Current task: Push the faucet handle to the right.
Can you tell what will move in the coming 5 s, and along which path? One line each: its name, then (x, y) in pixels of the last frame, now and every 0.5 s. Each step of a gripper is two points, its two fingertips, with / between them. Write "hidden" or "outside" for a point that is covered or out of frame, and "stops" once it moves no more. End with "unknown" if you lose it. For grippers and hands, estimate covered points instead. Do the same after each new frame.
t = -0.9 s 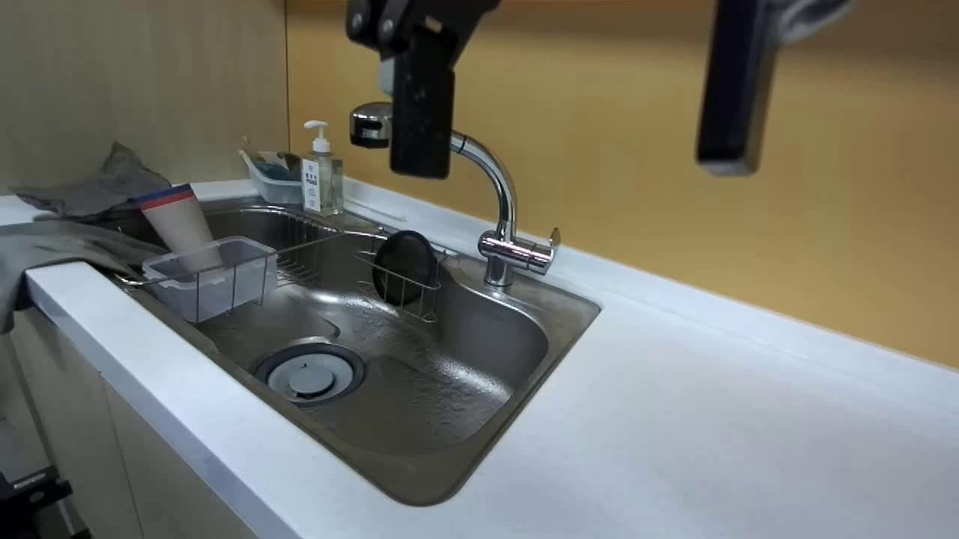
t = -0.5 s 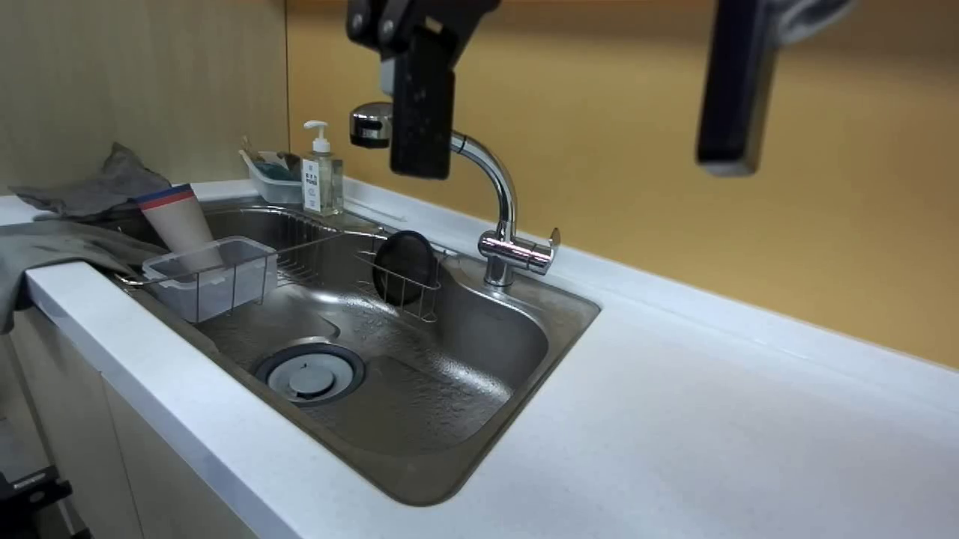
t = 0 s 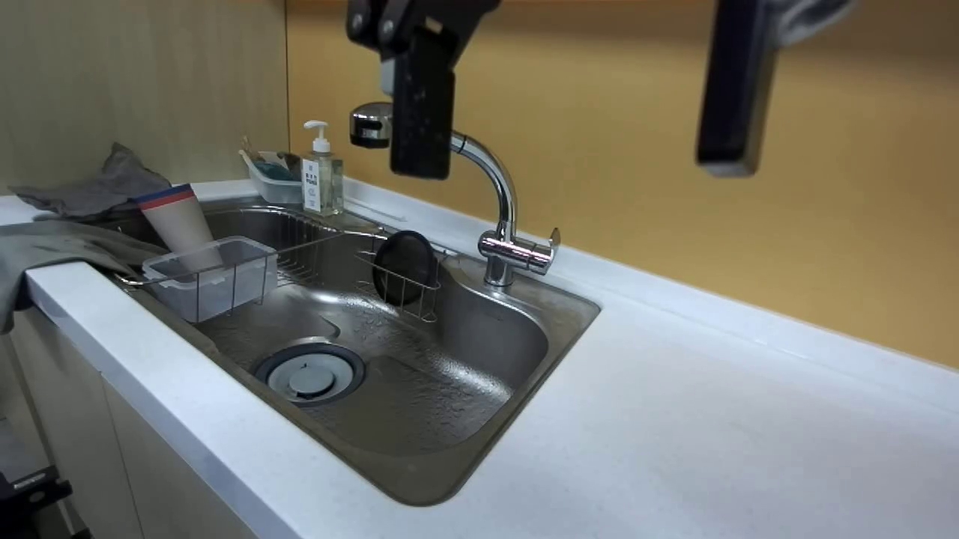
gripper: (699, 175)/(428, 176) (685, 164)/(490, 170) (658, 192)/(534, 187) (618, 192)/(532, 185) (608, 182)/(532, 174) (556, 204)/(505, 186) (561, 224)/(514, 203) (570, 236)/(524, 214) (577, 256)/(533, 233) (587, 260)/(542, 237) (595, 263)/(549, 240)

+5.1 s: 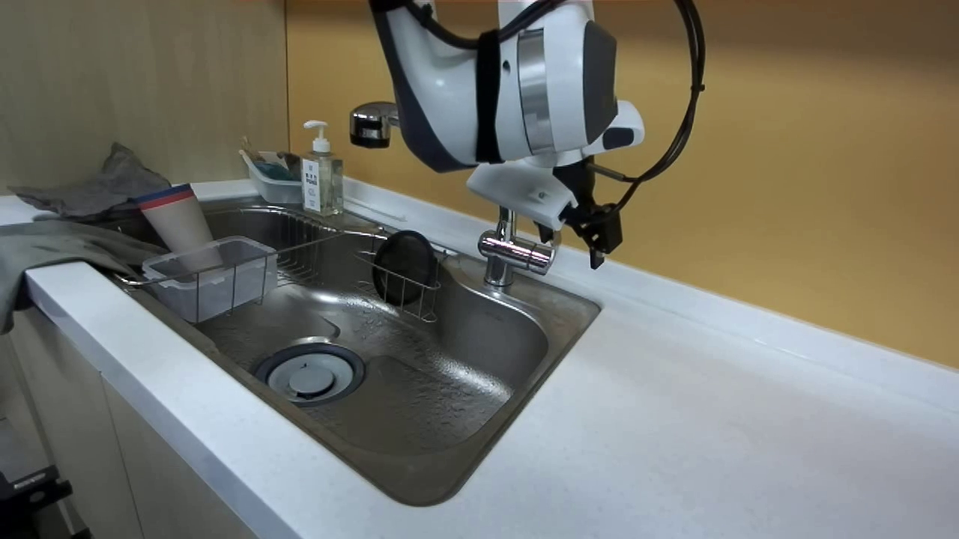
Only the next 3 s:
gripper: (596, 263)/(550, 240) (597, 262)/(552, 240) (597, 262)/(554, 240) (595, 264)/(553, 241) (601, 269)/(560, 245) (609, 271)/(571, 247) (616, 262)/(579, 238)

